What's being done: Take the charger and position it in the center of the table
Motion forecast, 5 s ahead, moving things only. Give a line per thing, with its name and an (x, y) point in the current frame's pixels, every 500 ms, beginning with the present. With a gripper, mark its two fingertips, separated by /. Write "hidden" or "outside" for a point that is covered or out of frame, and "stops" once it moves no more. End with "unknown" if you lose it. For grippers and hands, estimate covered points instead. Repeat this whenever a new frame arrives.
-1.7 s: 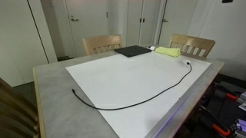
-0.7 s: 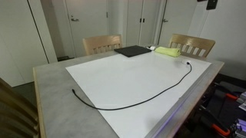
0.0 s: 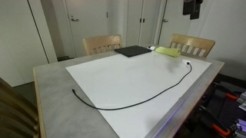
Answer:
gripper: (193, 17)/(188, 12) (188, 24)/(186, 21) (186, 26)/(185, 24) (166, 35)/(165, 39) (140, 47)/(132, 52) (136, 49)/(126, 54) (135, 58)/(122, 69) (125, 66)/(108, 79) (115, 70)/(94, 81) (113, 70)/(92, 82) (105, 75)/(81, 88)

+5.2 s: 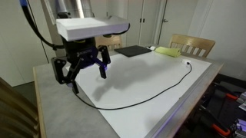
gripper: (102, 78)/(78, 91) (99, 85)/(75, 99) (96, 85)/(72, 100) (86, 87)/(63, 100) (86, 87)/(64, 98) (86, 93)/(63, 103) (86, 96)/(62, 105) (86, 97)/(63, 106) (85, 102)/(60, 112) (79, 104)/(64, 110) (73, 107)/(71, 108)

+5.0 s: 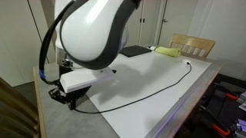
white charger with black cable: (139, 94) (141, 90) (143, 87) (146, 87) (149, 86) (151, 86) (157, 85) (161, 84) (162, 84) (164, 83) (164, 83)
gripper: (73, 107)/(71, 108) (76, 95)/(76, 95) (82, 83)/(81, 83) (88, 81)/(87, 81) (105, 71)/(104, 71) (109, 70)/(108, 70) (120, 66)/(119, 66) (134, 59)/(133, 60) (135, 60)/(135, 61) (143, 62)/(142, 62) (147, 67)/(146, 67)

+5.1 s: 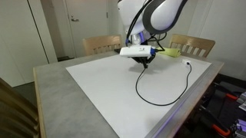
white charger with black cable: (165, 84) (162, 83) (163, 84) (164, 84) (164, 84) (163, 83) (162, 80) (161, 76) stops
gripper: (146, 67)/(145, 67) (138, 68)/(137, 68) (145, 71)/(144, 71) (146, 72)/(145, 71) (147, 73)/(146, 73) (147, 73)/(146, 72) (145, 70)/(144, 69) (146, 67)/(146, 67) (150, 67)/(150, 67) (147, 69)/(150, 67) (151, 66)/(155, 61)

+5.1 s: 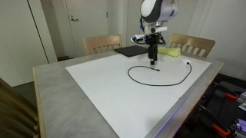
gripper: (153, 65)/(156, 61) (159, 65)/(158, 62) (164, 63)/(160, 60) (168, 58)/(160, 54) (168, 57)/(159, 54) (169, 51)/(157, 50) (175, 53)/(163, 52) (173, 55)/(161, 54) (176, 57)/(164, 57) stops

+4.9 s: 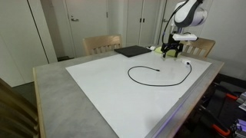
gripper: (175, 57)/(164, 57) (181, 55)/(172, 56) (187, 53)/(178, 54) (190, 54)/(181, 56) (190, 57)/(182, 59) (192, 61)/(183, 62) (192, 60)/(183, 61) (187, 62)/(179, 62) (188, 62)/(180, 62) (183, 62)/(178, 62) (172, 60)/(167, 60)

